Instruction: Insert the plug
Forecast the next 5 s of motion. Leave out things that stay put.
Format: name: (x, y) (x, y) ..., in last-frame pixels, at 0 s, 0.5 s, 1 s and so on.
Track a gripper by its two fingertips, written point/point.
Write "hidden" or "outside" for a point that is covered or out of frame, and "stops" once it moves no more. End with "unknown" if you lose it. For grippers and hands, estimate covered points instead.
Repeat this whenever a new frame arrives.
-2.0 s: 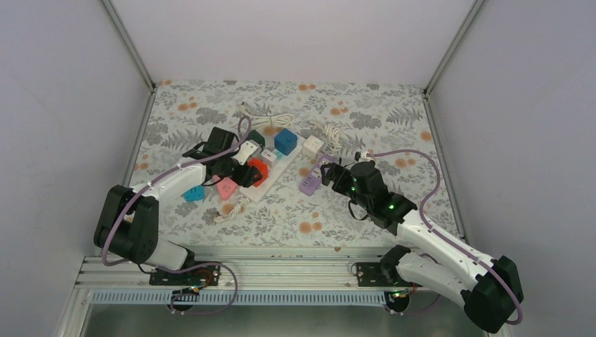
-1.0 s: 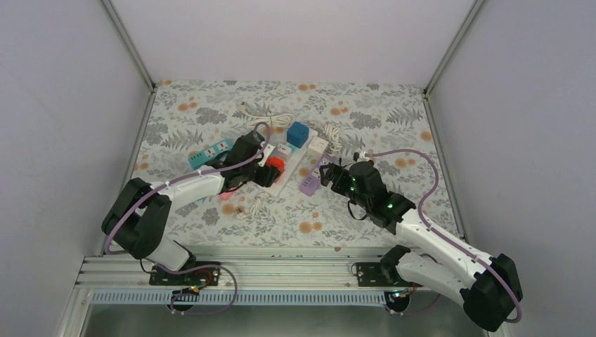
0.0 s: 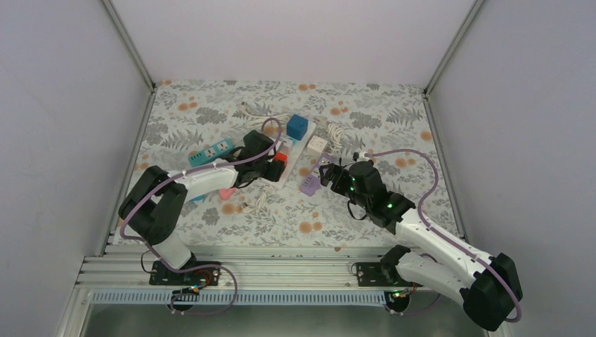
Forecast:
white cube adapter: (317, 146) (317, 146) (317, 146) hidden hidden hidden hidden (312, 127) (305, 130) (301, 130) (304, 122)
robot's left gripper: (267, 164)/(282, 170) (267, 163)/(283, 169) (257, 162)/(282, 172) (234, 136)/(263, 147) (231, 138)/(259, 153) (241, 135)/(268, 150) (248, 132)/(274, 148) (256, 135)/(280, 148) (264, 128)/(285, 141) (271, 129)/(290, 142) (275, 126)/(300, 141)
robot's right gripper: (321, 168)/(343, 178) (322, 167)/(344, 177) (328, 154)/(354, 163) (308, 143)/(335, 141) (305, 152)/(327, 144) (309, 150)/(328, 140) (309, 148)/(324, 139) (311, 124)/(327, 122) (302, 133)/(312, 133) (301, 134)/(306, 134) (302, 118)/(308, 127)

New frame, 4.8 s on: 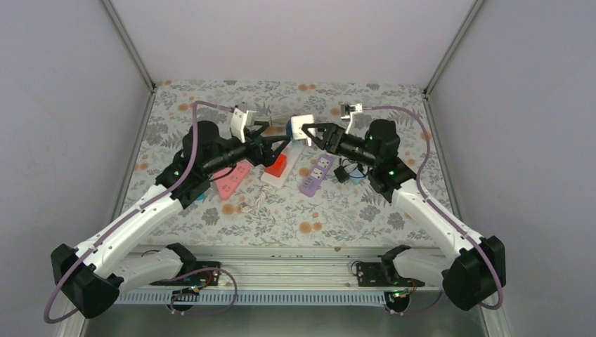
white cube adapter: (303, 128) (305, 116) (303, 117) (302, 118) (292, 115) (287, 122) (288, 132) (286, 139) (285, 142) (288, 140) (294, 137)
robot's left gripper: (268, 124)/(289, 138) (276, 121)/(305, 136) (287, 120)/(319, 135) (288, 115)/(315, 126) (287, 117)/(308, 126) (279, 111)/(289, 119) (285, 132)/(285, 137) (286, 137)/(284, 142) (286, 137)/(283, 143) (284, 137)/(282, 147) (248, 118)/(267, 131)
robot's right gripper: (303, 128)/(309, 131) (306, 114)/(310, 126) (303, 116)/(306, 130) (302, 117)/(305, 132) (298, 114)/(307, 133) (303, 120)/(318, 118) (298, 147)/(306, 139) (293, 147)/(295, 144) (289, 146)/(288, 143) (287, 146)/(288, 143) (297, 139)/(308, 140)

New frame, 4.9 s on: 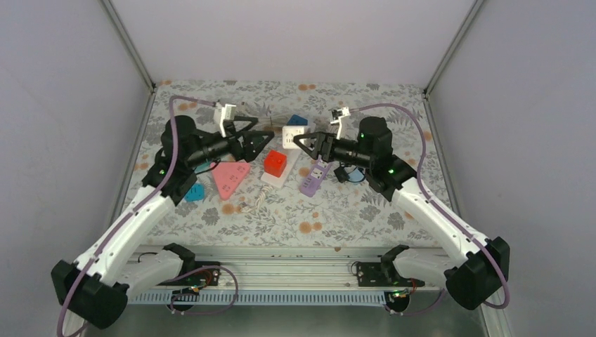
robot's left gripper: (257, 120)/(273, 133) (202, 129)/(233, 136) (193, 138)/(226, 143) (193, 140)/(225, 144) (194, 141)/(226, 145) stops
robot's right gripper: (295, 139)/(304, 139) (317, 151)/(333, 157) (318, 139)/(333, 149) (319, 149)/(334, 159) (319, 151)/(334, 161) (320, 152)/(334, 162) (319, 154)/(334, 164) stops

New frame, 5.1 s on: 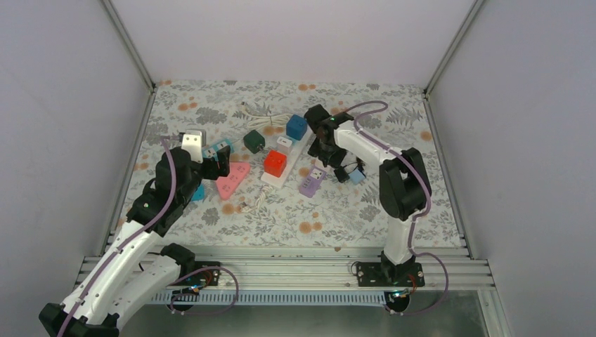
robot's left gripper: (196, 144)/(228, 147) (195, 144)/(228, 147) (195, 144)/(227, 147) (195, 145)/(227, 147) (195, 145)/(227, 147) (195, 145)/(228, 148) (196, 145)/(228, 148) (196, 145)/(228, 148) (199, 143)/(231, 146) (218, 138)/(246, 142) (222, 136)/(249, 139)
robot's right gripper: (320, 158)/(335, 166) (319, 152)/(334, 161) (320, 156)/(336, 165) (318, 151)/(340, 160) (321, 154)/(336, 160) (320, 156)/(336, 161) (322, 151)/(338, 156) (321, 149)/(341, 155) (324, 141)/(350, 148) (338, 182)/(359, 187) (331, 178)/(350, 179)

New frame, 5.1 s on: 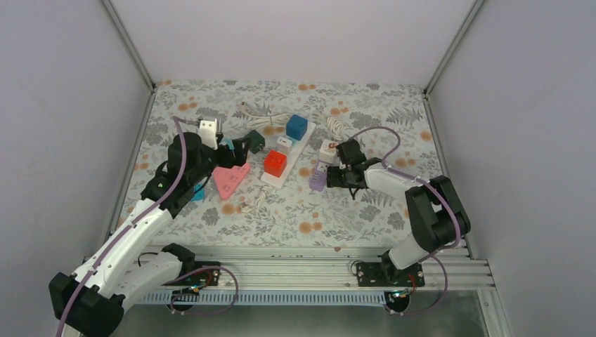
black plug adapter: (335, 177) (335, 174) (333, 168) (322, 146) (293, 162) (278, 161) (272, 140) (248, 109) (225, 126) (221, 138) (222, 140)
robot's left gripper: (222, 135)/(250, 138) (222, 135)/(250, 138) (223, 133)/(250, 137) (242, 128)/(264, 136) (274, 146)/(285, 148) (277, 162)/(283, 161) (277, 154)/(281, 155) (245, 106)/(251, 108) (218, 116)/(225, 118) (218, 135)/(223, 139) (222, 140)/(226, 144)
robot's right gripper: (328, 179)/(347, 180) (331, 176)/(347, 176) (333, 169)/(344, 169) (316, 147)/(325, 144) (287, 168)/(294, 160) (275, 168)/(282, 159) (271, 171)/(282, 156) (282, 166)/(303, 148) (289, 179)/(309, 162) stops

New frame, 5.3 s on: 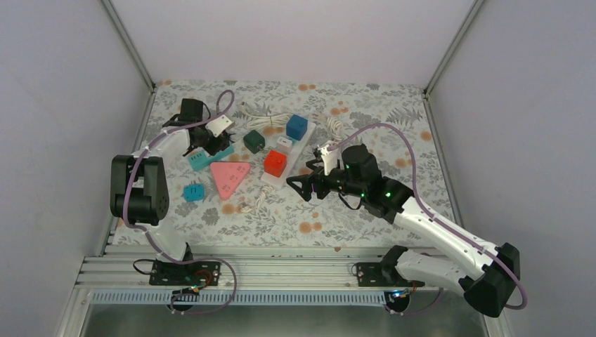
robot's left gripper: (221, 139)/(226, 144) (222, 139)/(226, 144) (221, 140)/(225, 145) (222, 142)/(225, 147) (223, 133)/(227, 137) (211, 109)/(229, 123) (156, 88)/(190, 86) (159, 118)/(184, 103) (233, 138)/(256, 124) (242, 141)/(264, 129) (246, 144)/(261, 136)
robot's right gripper: (287, 180)/(307, 164) (287, 180)/(307, 164) (284, 179)/(303, 163) (280, 180)/(299, 165) (278, 178)/(298, 165) (278, 174)/(298, 163) (283, 168)/(307, 159) (280, 162)/(306, 155) (288, 165)/(314, 160) (297, 165)/(324, 161) (299, 165)/(327, 162)

